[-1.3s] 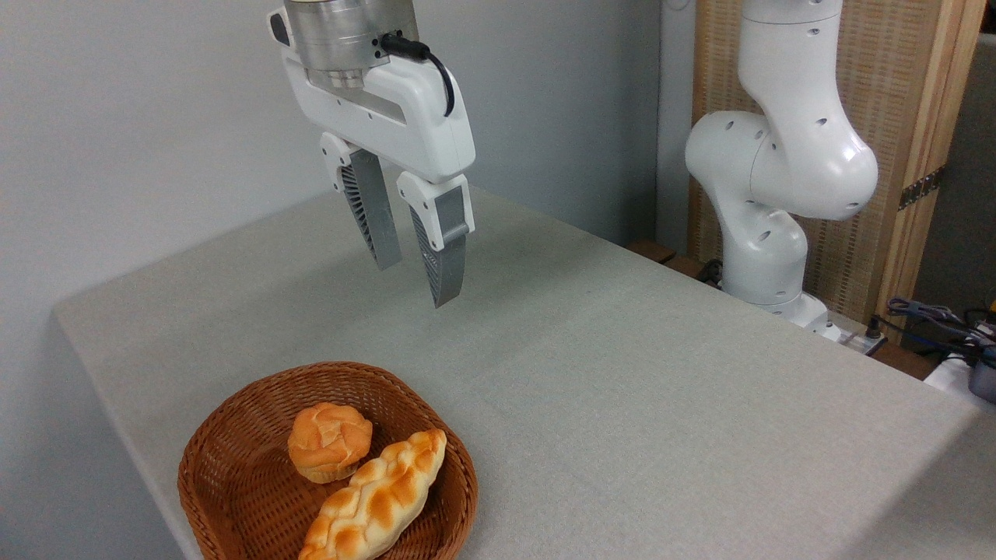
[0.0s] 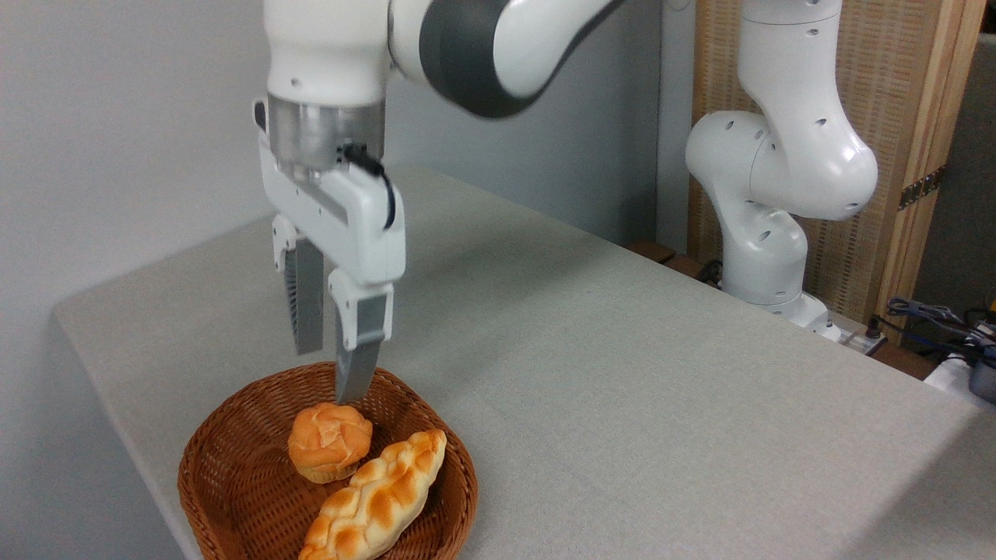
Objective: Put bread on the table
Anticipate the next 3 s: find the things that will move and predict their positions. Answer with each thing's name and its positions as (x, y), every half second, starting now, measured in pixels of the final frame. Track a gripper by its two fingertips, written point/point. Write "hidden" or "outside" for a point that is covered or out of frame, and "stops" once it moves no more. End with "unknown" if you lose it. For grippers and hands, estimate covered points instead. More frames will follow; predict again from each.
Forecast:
round orange bread roll: (330, 442) (330, 442) (332, 446) (323, 440) (310, 432) (362, 373) (452, 348)
white robot gripper: (308, 352)/(352, 398) (307, 399)/(339, 447) (314, 422)/(334, 461) (307, 420)/(322, 450) (296, 412)/(308, 434) (346, 355)/(360, 373) (438, 334)/(447, 350)

